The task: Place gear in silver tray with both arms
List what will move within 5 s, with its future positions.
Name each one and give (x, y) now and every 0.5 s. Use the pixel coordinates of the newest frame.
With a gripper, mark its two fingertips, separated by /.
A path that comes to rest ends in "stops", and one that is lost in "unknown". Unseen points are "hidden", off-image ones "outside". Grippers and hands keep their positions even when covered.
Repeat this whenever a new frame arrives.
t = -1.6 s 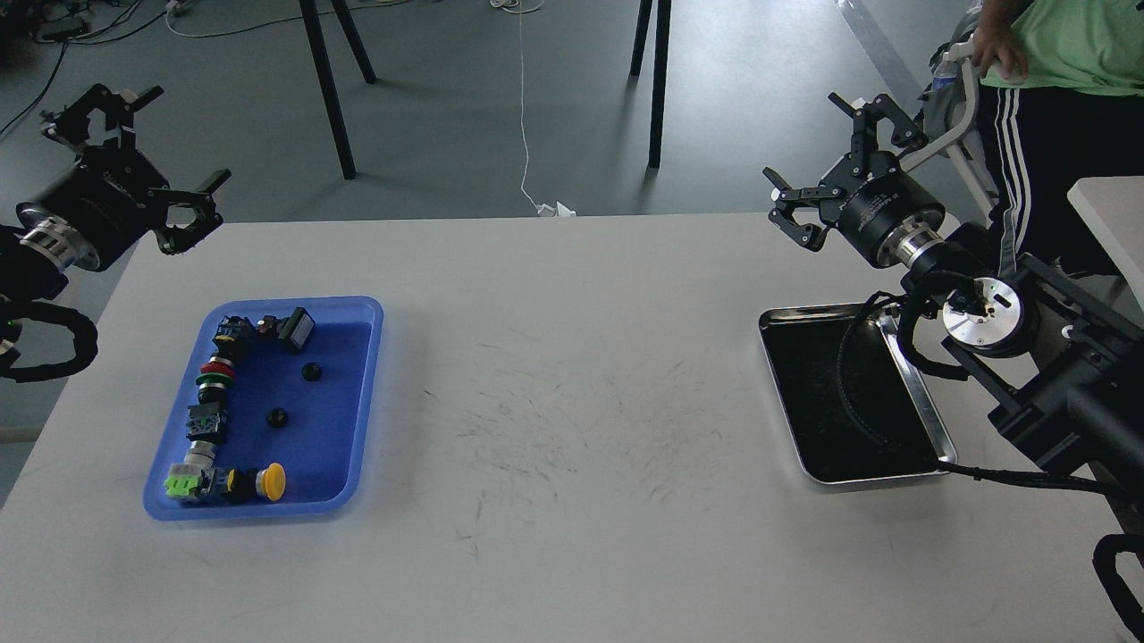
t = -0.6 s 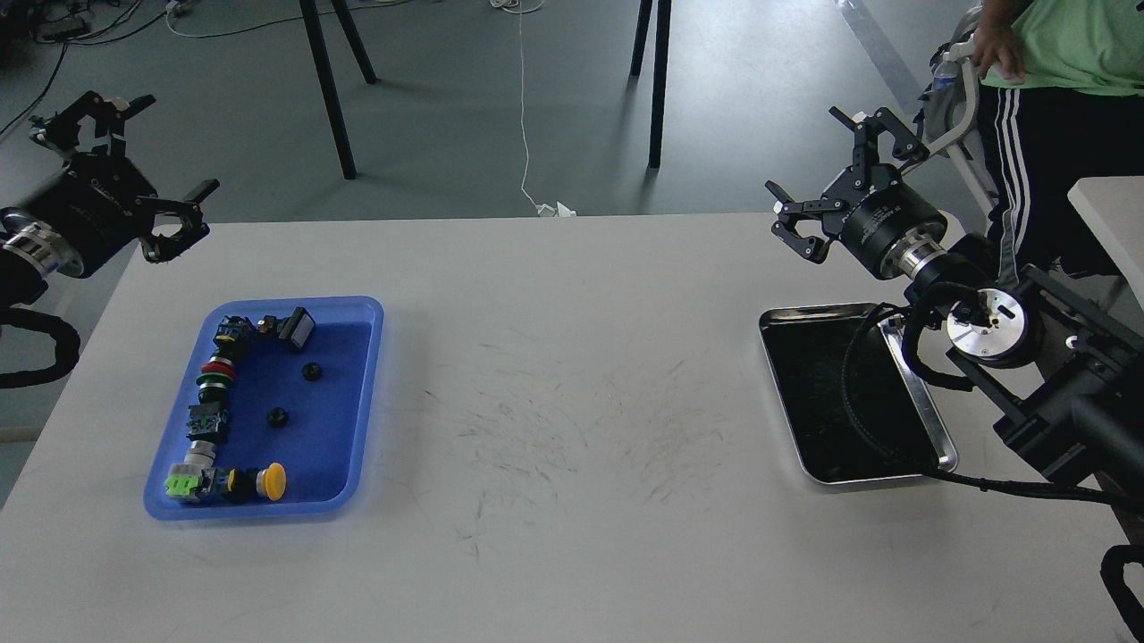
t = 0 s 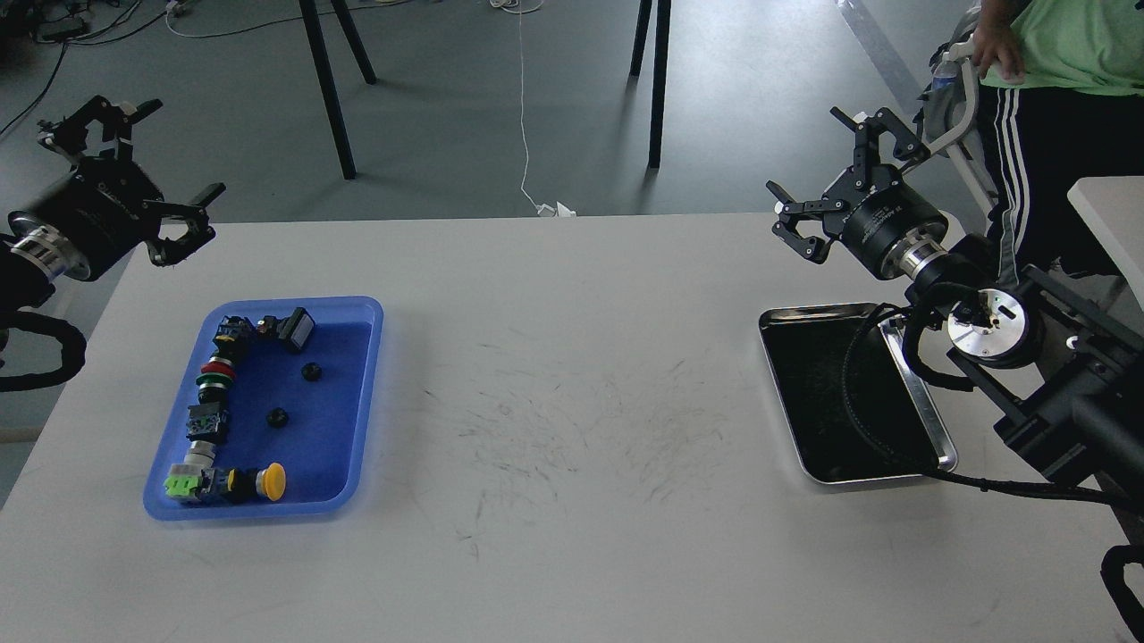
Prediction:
robot's left gripper: (154, 108)/(216, 183) (165, 119)/(223, 193) (173, 118)/(231, 193) (177, 115)/(235, 190) (188, 117)/(245, 191) (183, 111)/(241, 186) (180, 100)/(239, 176) (173, 98)/(233, 173) (166, 86)/(227, 164) (132, 57)/(197, 137) (172, 113)/(216, 193)

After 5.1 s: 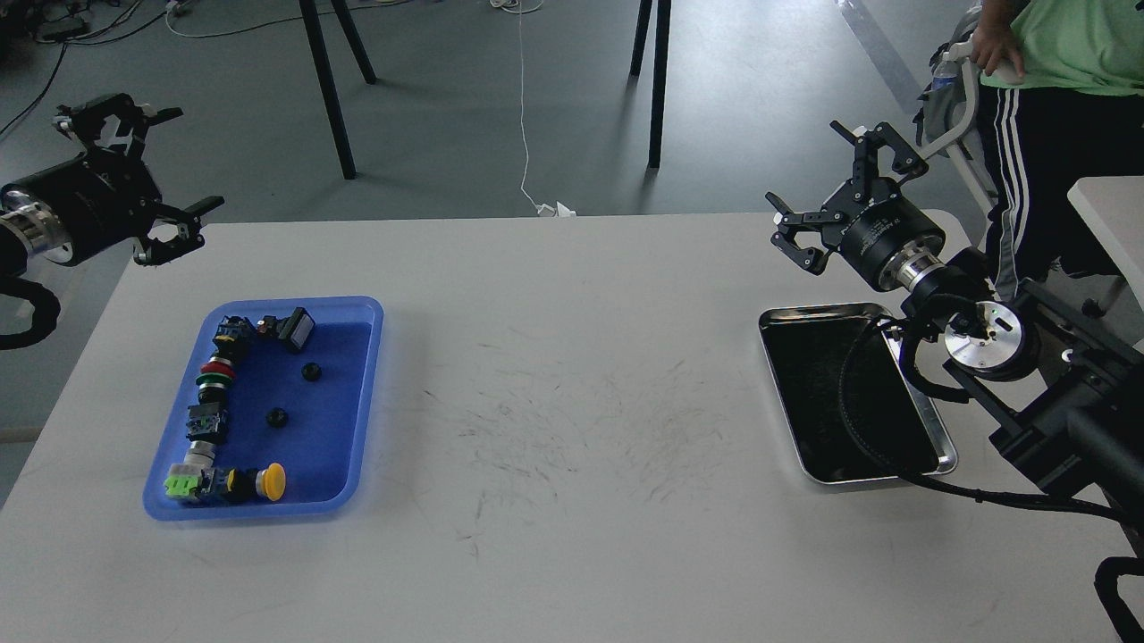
robot's left gripper: (175, 118)/(216, 198) (109, 51)/(179, 133) (129, 67)/(188, 149) (145, 37)/(216, 118) (169, 128)/(213, 205) (152, 91)/(209, 168) (87, 206)/(100, 291) (115, 191)/(120, 280) (143, 155)/(154, 247) (148, 156)/(140, 243) (184, 164)/(132, 222)
robot's right gripper: (837, 126)/(777, 191) (837, 135)/(778, 199) (843, 140)/(783, 203) (843, 141)/(783, 204) (844, 144)/(784, 207) (843, 150)/(784, 213) (843, 164)/(784, 225) (846, 169)/(788, 231) stops

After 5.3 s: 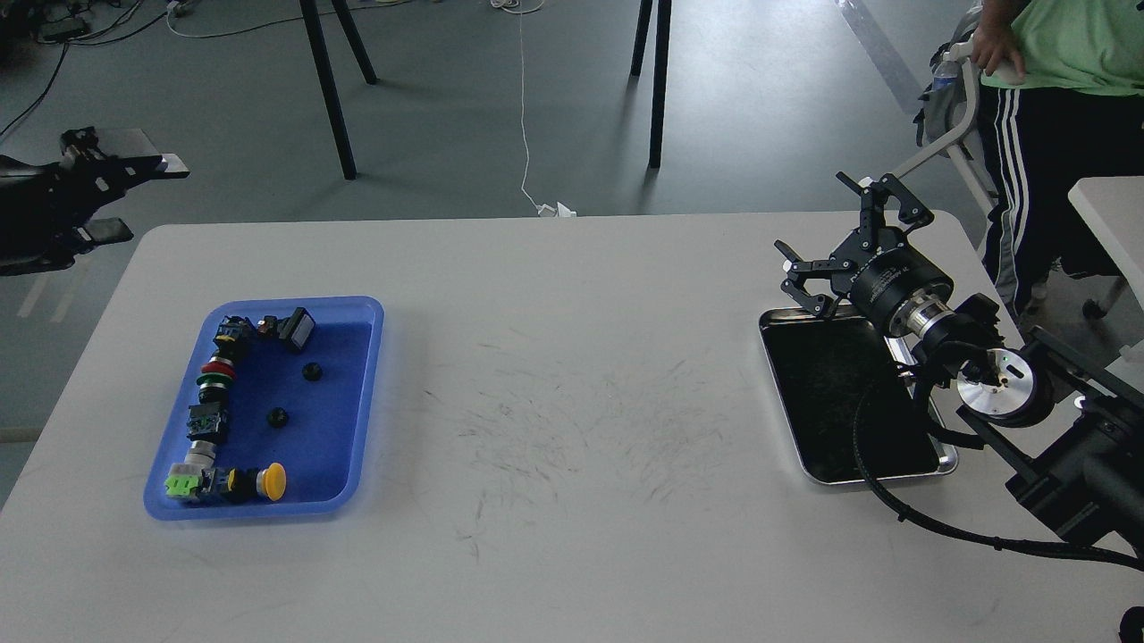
robot's left gripper: (174, 162)/(125, 224) (184, 160)/(141, 226) (217, 197)/(160, 240) (274, 241)/(203, 253) (281, 229)/(216, 253) (274, 253)/(212, 286) (239, 244)/(172, 281) (253, 234)/(169, 225) (261, 228)/(189, 230) (325, 293)/(259, 276) (357, 340)/(299, 319)
robot's right gripper: (842, 179)/(785, 240) (840, 181)/(783, 242) (839, 184)/(782, 245) (839, 178)/(783, 240) (837, 183)/(782, 245) (835, 185)/(780, 248) (833, 188)/(779, 250) (833, 192)/(779, 255) (836, 194)/(782, 257) (863, 174)/(804, 237) (869, 172)/(810, 234)

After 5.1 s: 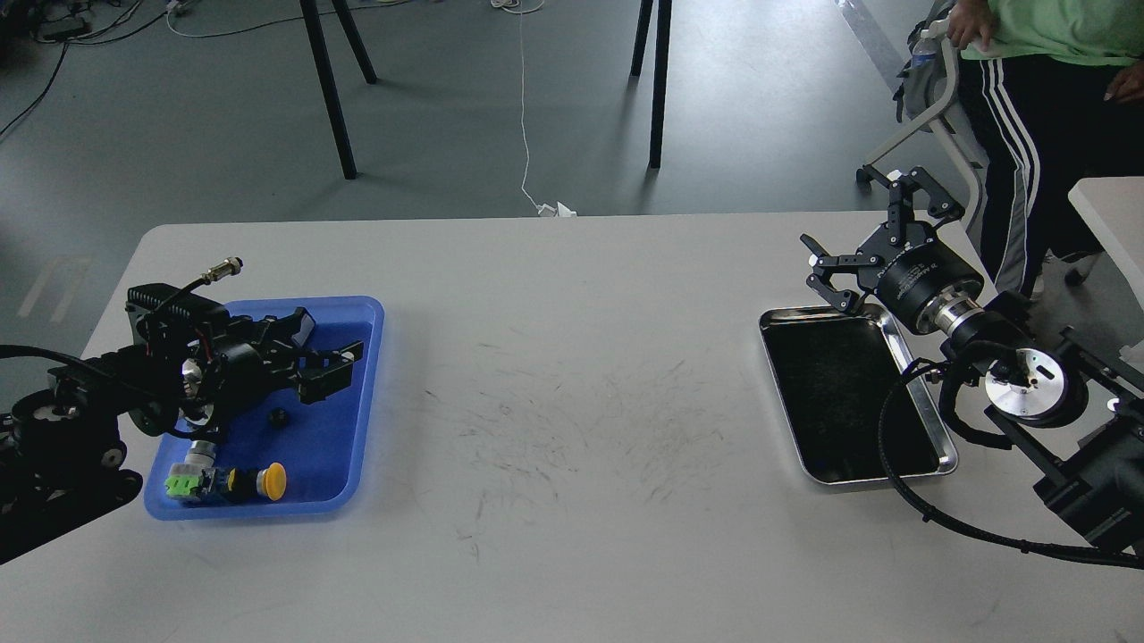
small black gear: hidden (311, 372) (311, 372) (311, 372) (311, 372) (313, 372) (324, 375) (326, 373) (312, 340) (432, 301) (600, 366)
robot's left gripper: (361, 347)/(302, 324) (360, 367)/(314, 347) (352, 369)/(306, 350) (336, 374)/(289, 356) (346, 377)/(304, 361) (346, 379)/(309, 365) (341, 375)/(325, 369) (333, 376)/(328, 374) (304, 346)/(299, 344) (431, 281)/(426, 278) (612, 337)/(608, 333)
robot's right gripper: (871, 172)/(811, 234) (871, 172)/(812, 235) (870, 173)/(811, 236) (869, 174)/(810, 237) (869, 174)/(811, 237) (870, 176)/(811, 239) (869, 176)/(811, 239) (869, 177)/(810, 239) (869, 176)/(811, 239) (873, 172)/(813, 235) (885, 150)/(825, 215)

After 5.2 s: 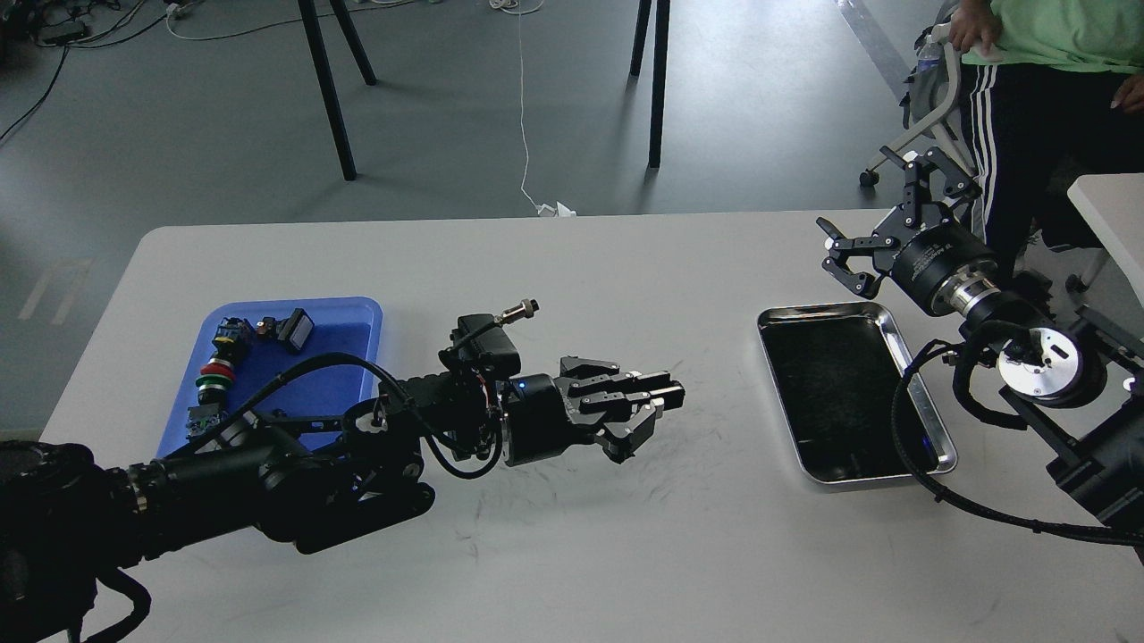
small black gear: (672, 395) (703, 443) (690, 443) stops
robot's left gripper: (674, 381)/(669, 377) (728, 442)/(723, 437) (693, 446)/(687, 439) (703, 448)/(686, 427) (718, 441)/(691, 412) (557, 229)/(514, 214) (399, 93)/(366, 125) (238, 55)/(264, 128) (207, 74)/(251, 147) (142, 69)/(203, 144) (120, 67)/(184, 143)
robot's right gripper: (886, 153)/(826, 217) (886, 153)/(828, 218) (884, 155)/(826, 220) (890, 153)/(832, 218) (890, 163)/(835, 229) (882, 224)/(852, 298) (910, 205)/(896, 284) (918, 167)/(919, 242) (876, 192)/(918, 241) (759, 252)/(818, 259) (716, 342)/(770, 309)

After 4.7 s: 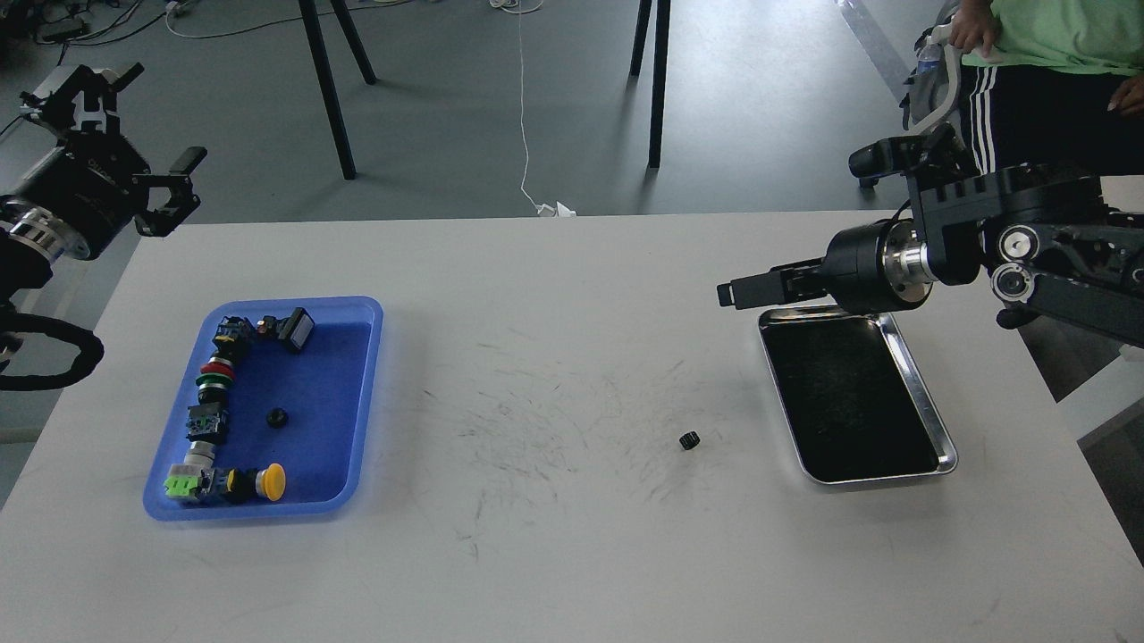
robot's left gripper: (133, 71)/(195, 147) (114, 69)/(178, 145) (108, 66)/(172, 142) (109, 66)/(174, 142) (107, 65)/(172, 141) (105, 66)/(170, 142) stops
robot's right gripper: (727, 292)/(786, 280) (712, 371)/(759, 328) (676, 448)/(711, 395) (699, 455)/(731, 402) (671, 474)/(698, 422) (670, 471)/(695, 425) (673, 469)/(695, 428) (677, 469)/(698, 431) (679, 465)/(695, 436) (682, 463)/(694, 441) (685, 448)/(697, 428)

